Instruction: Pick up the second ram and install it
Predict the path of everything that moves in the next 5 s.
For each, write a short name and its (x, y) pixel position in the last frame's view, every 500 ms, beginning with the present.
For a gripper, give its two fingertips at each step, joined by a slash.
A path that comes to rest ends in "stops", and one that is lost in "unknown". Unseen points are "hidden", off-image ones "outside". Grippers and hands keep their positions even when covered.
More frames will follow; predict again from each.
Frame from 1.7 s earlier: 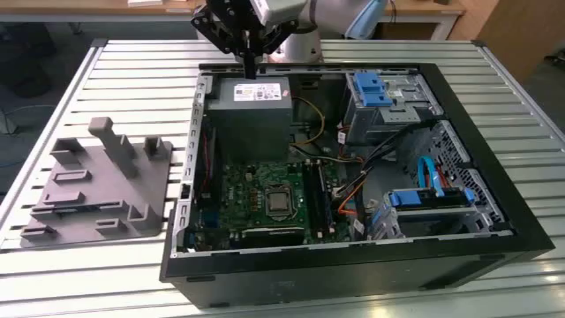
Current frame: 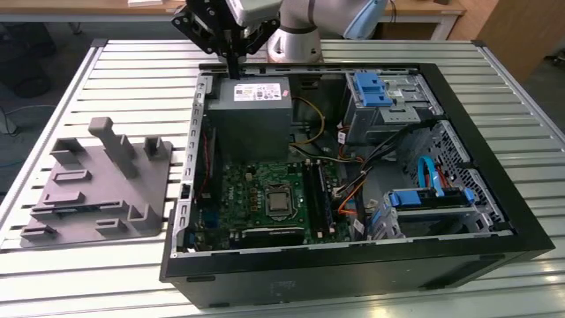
gripper: (235, 79)/(235, 79) (229, 80)/(229, 80) (221, 80)/(221, 80) (215, 80)/(215, 80) (211, 80)/(211, 80) (207, 81)/(207, 81) (201, 81)/(201, 81) (195, 82)/(195, 82) (189, 82)/(189, 82) (183, 83)/(183, 83) (175, 83)/(175, 83)

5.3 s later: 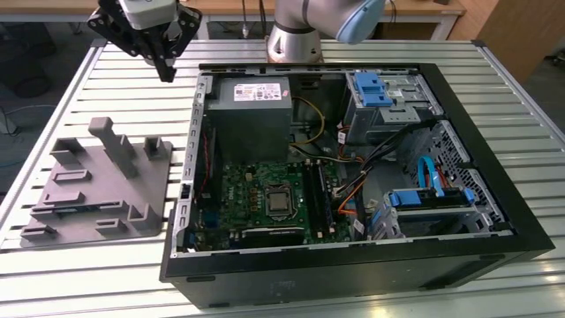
gripper: (170, 83)/(170, 83) (163, 84)/(163, 84) (157, 84)/(157, 84) (153, 85)/(152, 85) (148, 85)/(148, 85) (144, 85)/(144, 85) (141, 86)/(141, 86) (139, 87)/(139, 87) (137, 90)/(137, 90) (134, 96)/(134, 96) (131, 100)/(131, 100)

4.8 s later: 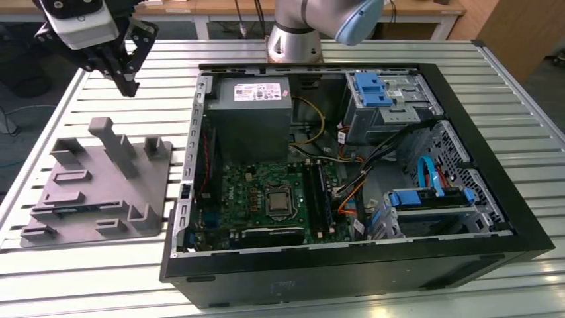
gripper: (133, 98)/(132, 98) (129, 103)/(129, 103) (126, 106)/(126, 106) (123, 109)/(123, 109) (121, 113)/(121, 113) (119, 117)/(118, 117) (117, 121)/(117, 121) (115, 126)/(114, 126) (111, 131)/(110, 131) (108, 135)/(108, 135) (106, 140)/(106, 140)

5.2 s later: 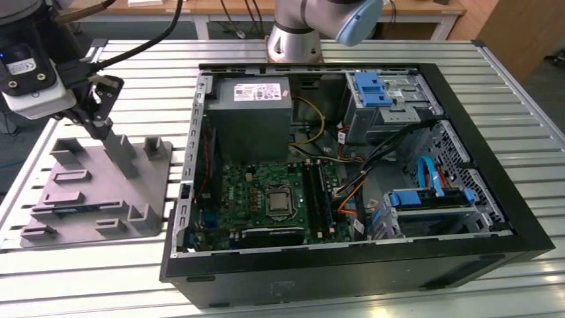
gripper: (106, 142)/(105, 142) (99, 147)/(99, 147) (89, 152)/(89, 152) (84, 160)/(84, 160) (80, 167)/(80, 167) (78, 171)/(78, 171) (77, 175)/(77, 175) (77, 179)/(77, 179) (77, 183)/(77, 183) (77, 186)/(77, 186) (78, 191)/(78, 191)

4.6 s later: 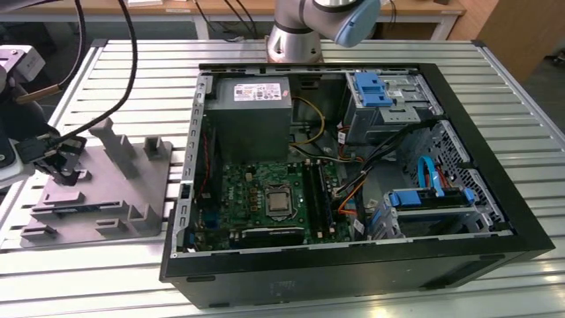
gripper: (77, 187)/(77, 187) (78, 191)/(78, 191) (76, 195)/(75, 195) (75, 199)/(75, 199) (74, 202)/(74, 202) (77, 205)/(77, 205) (79, 207)/(79, 207) stops

